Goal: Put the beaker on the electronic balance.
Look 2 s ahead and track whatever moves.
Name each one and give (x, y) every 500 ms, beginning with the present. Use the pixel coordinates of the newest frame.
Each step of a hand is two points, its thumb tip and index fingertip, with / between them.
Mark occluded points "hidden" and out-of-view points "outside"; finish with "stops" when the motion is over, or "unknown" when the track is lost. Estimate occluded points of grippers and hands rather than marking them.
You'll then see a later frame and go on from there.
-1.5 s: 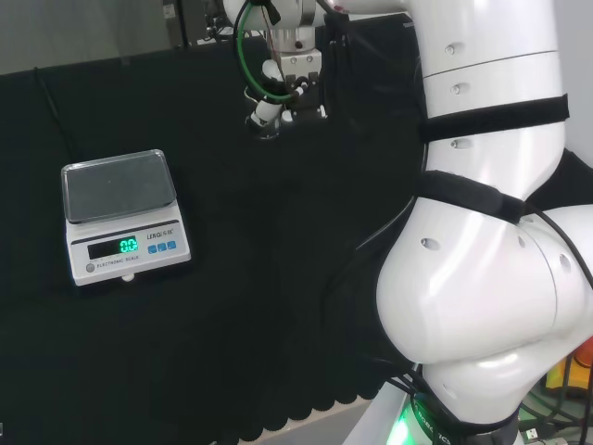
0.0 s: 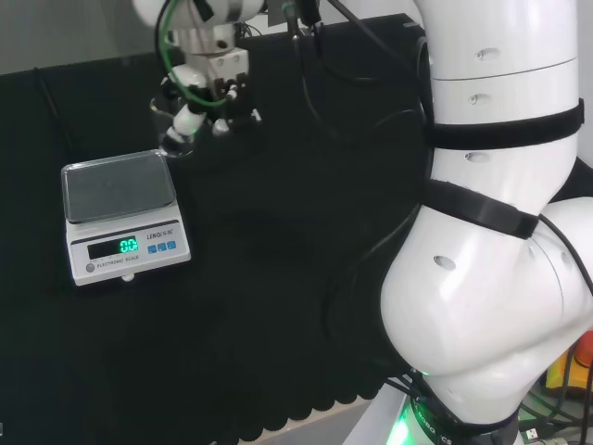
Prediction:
clear glass beaker: (173, 127) (141, 152) (127, 163) stops
five-fingered robot hand: (170, 147)/(167, 102) (138, 169)/(131, 126) (125, 179)/(115, 137) (124, 181)/(113, 139) (123, 182)/(112, 140)

